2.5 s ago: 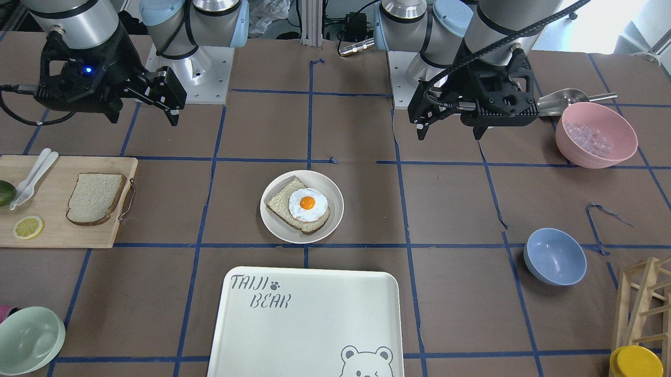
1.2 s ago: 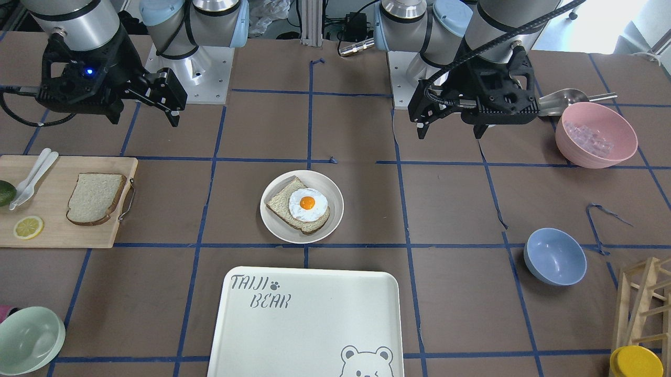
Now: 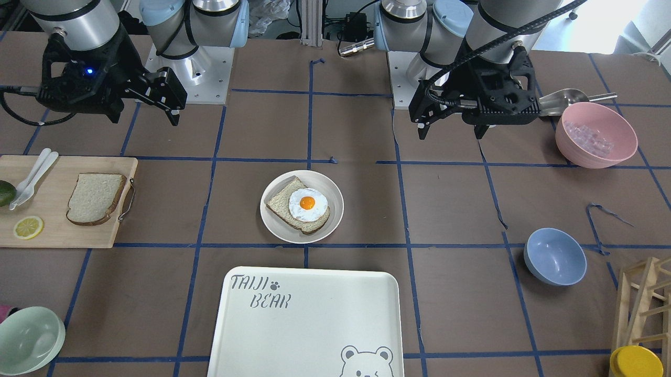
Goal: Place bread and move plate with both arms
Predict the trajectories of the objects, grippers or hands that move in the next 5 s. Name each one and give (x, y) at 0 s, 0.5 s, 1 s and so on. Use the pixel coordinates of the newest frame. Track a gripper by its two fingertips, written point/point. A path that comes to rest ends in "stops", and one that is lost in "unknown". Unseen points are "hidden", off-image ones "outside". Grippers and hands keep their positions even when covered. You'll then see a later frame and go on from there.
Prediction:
robot's right gripper: (175, 122)/(120, 120) (175, 121)/(121, 119) (175, 122)/(120, 119) (175, 122)/(120, 119) (175, 121)/(121, 119) (175, 122)/(121, 119) (175, 122)/(120, 120) (169, 137)/(116, 133) (141, 166)/(96, 157) (128, 195)/(92, 184) (118, 209)/(95, 201)

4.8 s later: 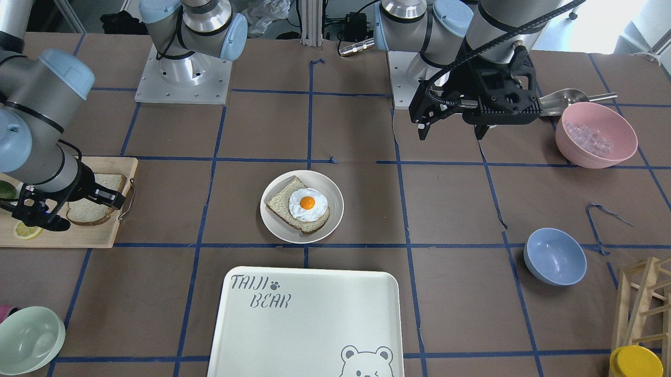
plain bread slice: (95, 198) (95, 198) (95, 198) (95, 198) (97, 197) (98, 196) (102, 191) (107, 186) (126, 180) (183, 176) (239, 171)
robot's right gripper: (119, 205)/(94, 197) (118, 214)/(97, 206) (113, 215)/(93, 207) (110, 216)/(91, 208) (111, 218)/(92, 210) (107, 216)/(99, 212) (107, 208)/(102, 206) (100, 194)/(96, 192) (103, 181)/(98, 179) (152, 176)/(147, 173) (243, 167)/(238, 164)

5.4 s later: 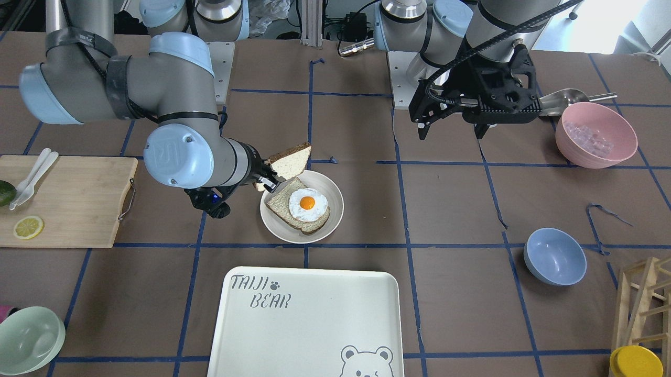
plain bread slice: (283, 168) (288, 172) (292, 176) (296, 182) (298, 192) (300, 199) stops
robot's left gripper: (475, 135)/(423, 136) (475, 135)/(423, 136) (475, 135)/(423, 136) (475, 135)/(423, 136) (474, 135)/(423, 136) (474, 135)/(423, 136) (475, 135)/(423, 136) (474, 135)/(423, 136) (476, 135)/(425, 136) (464, 151)/(415, 154) (423, 179)/(380, 184)
robot's right gripper: (270, 168)/(266, 164) (275, 168)/(271, 165) (276, 172)/(272, 169) (282, 185)/(279, 181) (285, 208)/(282, 205) (291, 218)/(289, 216) (313, 214)/(301, 203) (309, 226)/(289, 209) (281, 229)/(248, 208) (256, 197)/(214, 186) (235, 178)/(188, 171)

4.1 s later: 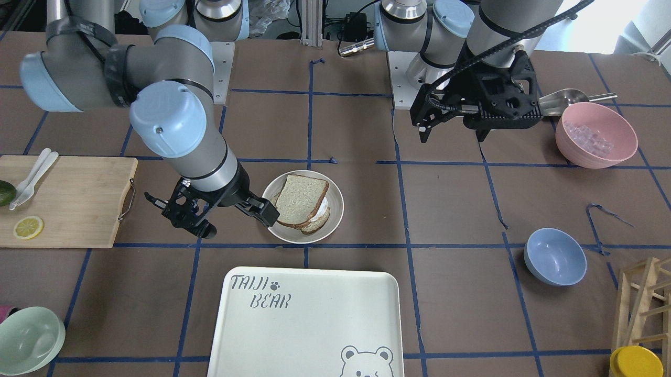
plain bread slice: (301, 200) (301, 200) (301, 200) (301, 200) (301, 200) (301, 200) (302, 200) (303, 205) (302, 219) (301, 234) (301, 256)
round white plate: (302, 206) (302, 206) (302, 206) (302, 206) (302, 206) (302, 206) (304, 206) (307, 212) (307, 226) (306, 240) (307, 262)
bread slice with fried egg: (299, 205) (299, 205) (299, 205) (299, 205) (299, 205) (299, 205) (301, 206) (304, 212) (304, 226) (303, 240) (304, 262)
robot's left gripper: (475, 138)/(424, 139) (455, 158)/(408, 161) (410, 184)/(369, 189) (381, 191)/(344, 194) (369, 195)/(336, 198) (361, 198)/(333, 200) (352, 202)/(338, 203) (347, 204)/(344, 205) (348, 206)/(346, 207) (347, 217)/(345, 217) (354, 250)/(352, 250)
robot's right gripper: (269, 221)/(234, 202) (254, 189)/(211, 179) (234, 177)/(186, 173) (230, 170)/(180, 167) (214, 154)/(162, 150) (203, 149)/(149, 145) (200, 142)/(145, 139) (195, 138)/(140, 135) (187, 137)/(130, 133) (189, 132)/(134, 129) (191, 129)/(137, 126)

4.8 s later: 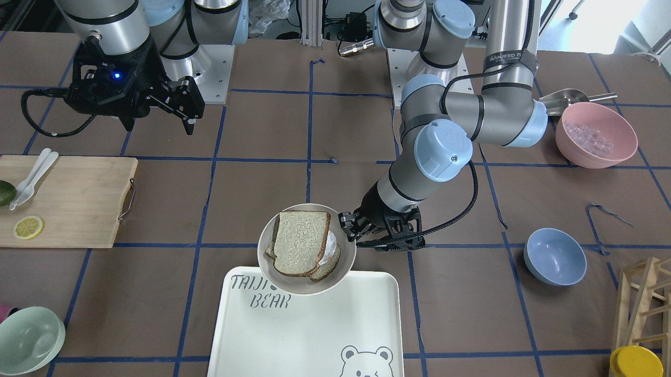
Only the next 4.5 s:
plain bread slice: (301, 243) (303, 281) (304, 317) stops
round white plate: (306, 249) (308, 288) (310, 324) stops
bread slice with fried egg: (303, 249) (305, 288) (306, 324) stops
robot's left gripper: (350, 236)/(348, 236) (356, 281)/(355, 281) (355, 307)/(354, 308) (360, 307)/(350, 309) (390, 281)/(351, 288) (415, 201)/(370, 204) (435, 131)/(388, 133) (445, 117)/(398, 118) (454, 134)/(405, 134) (467, 128)/(419, 130)

